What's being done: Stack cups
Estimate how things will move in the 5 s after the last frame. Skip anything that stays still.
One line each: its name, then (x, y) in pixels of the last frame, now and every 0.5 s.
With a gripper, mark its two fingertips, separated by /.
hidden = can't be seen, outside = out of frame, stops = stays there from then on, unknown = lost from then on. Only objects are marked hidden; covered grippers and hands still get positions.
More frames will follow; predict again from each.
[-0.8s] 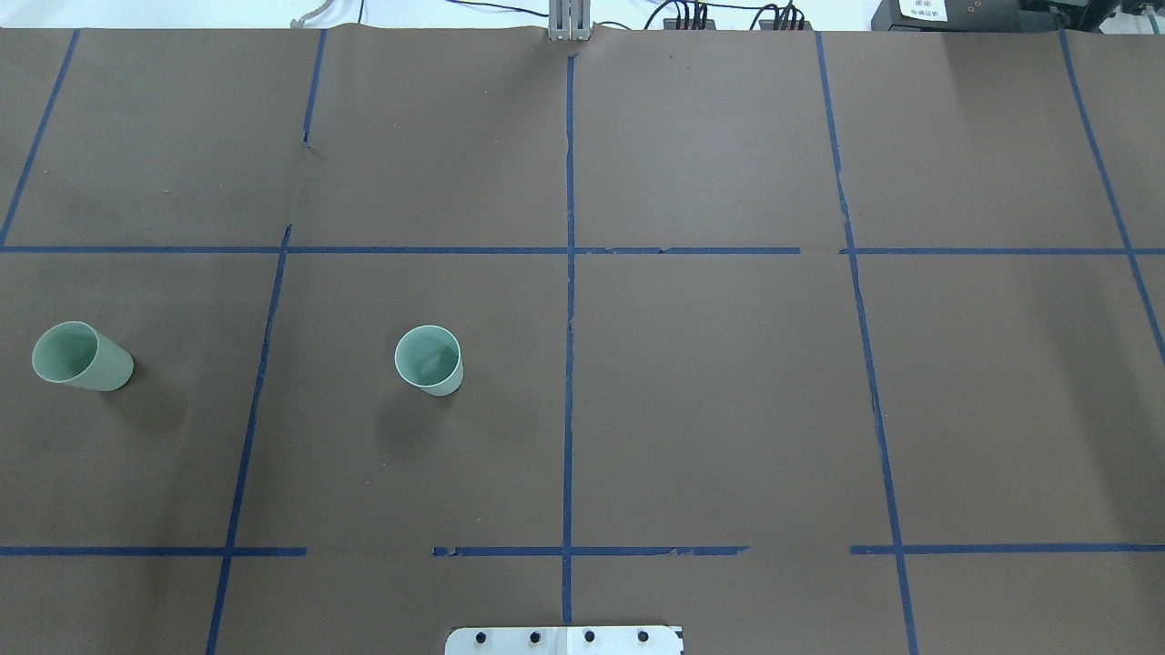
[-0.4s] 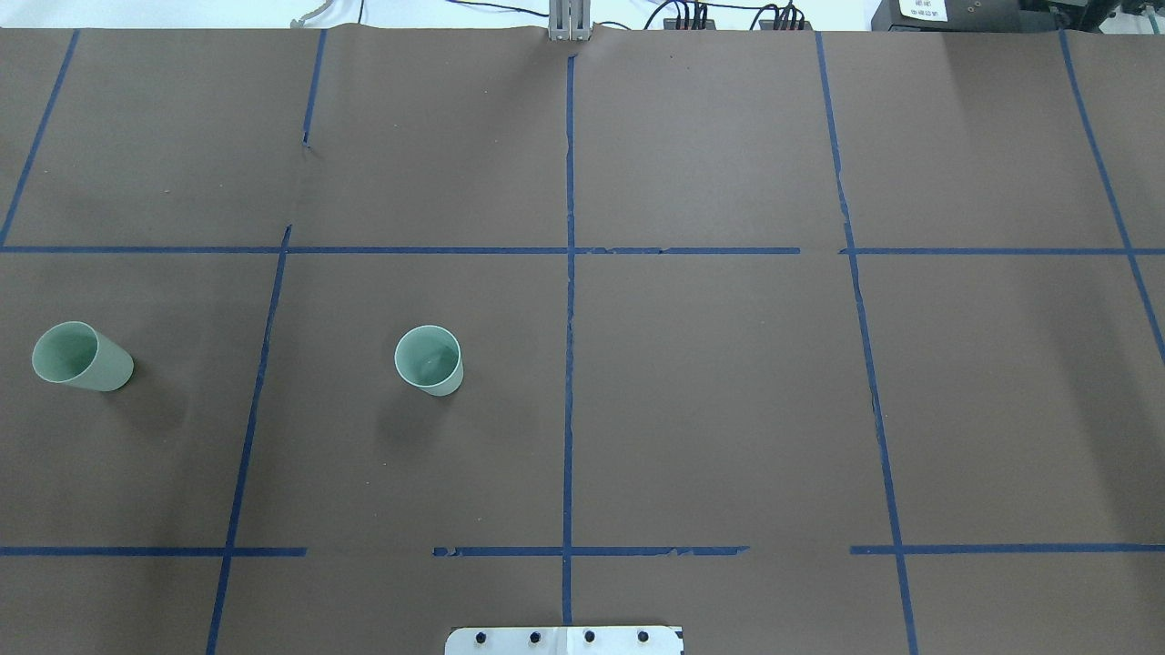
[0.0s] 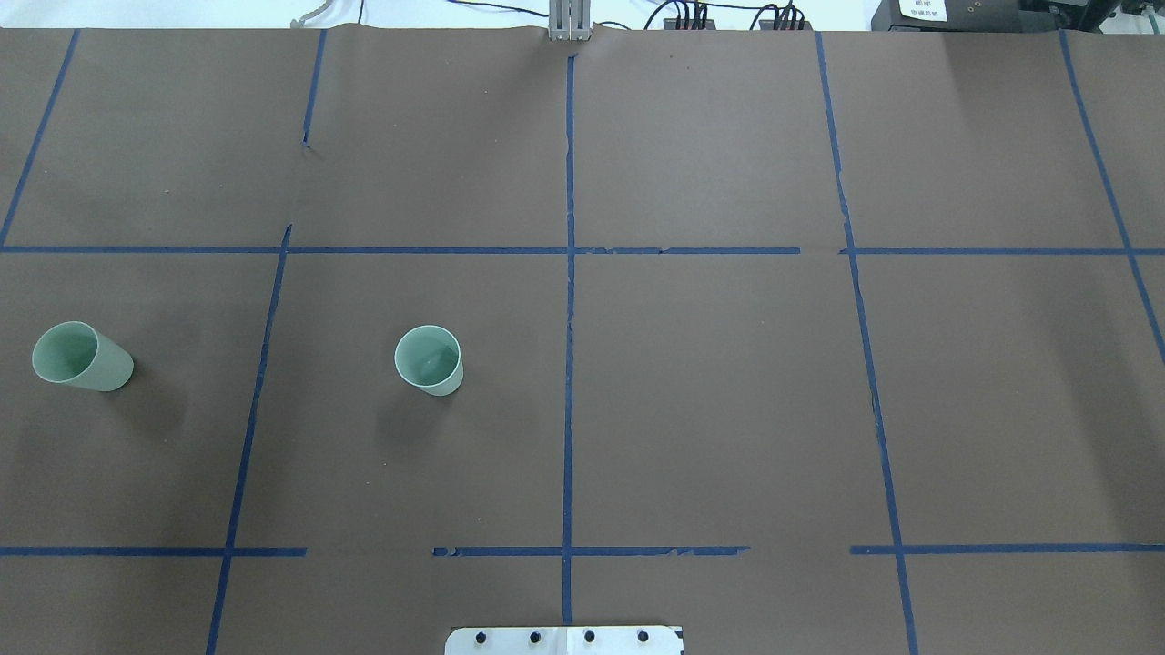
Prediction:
mint green cup: (82, 357) (82, 357) (82, 357) (82, 357) (82, 357) (88, 351) (178, 318) (290, 279) (391, 289) (411, 315) (423, 339)
robot's left gripper: outside outside outside outside/(59, 315) (5, 347)/(76, 342) (48, 352)/(63, 351) (71, 328)/(73, 328) (223, 268)/(225, 267) (356, 303)/(358, 301) (377, 332)/(380, 331) (386, 348)/(388, 347)

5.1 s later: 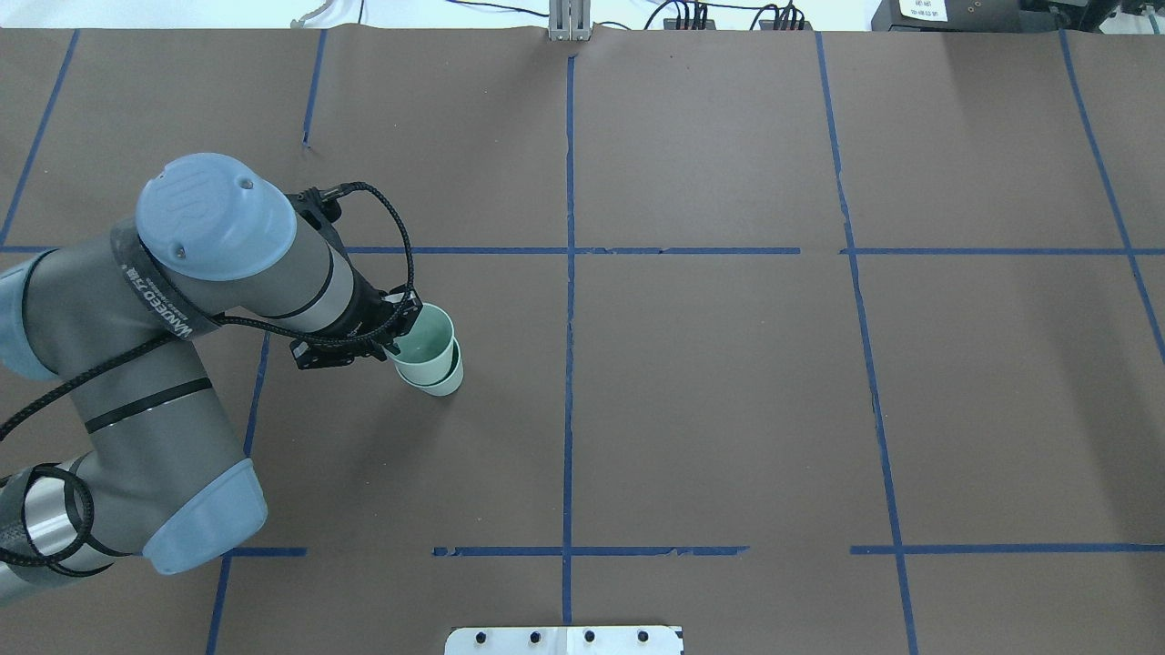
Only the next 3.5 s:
robot's left gripper: (386, 349)/(389, 348) (360, 360)/(414, 333) (255, 329)/(334, 314) (13, 266)/(93, 281) outside outside outside outside

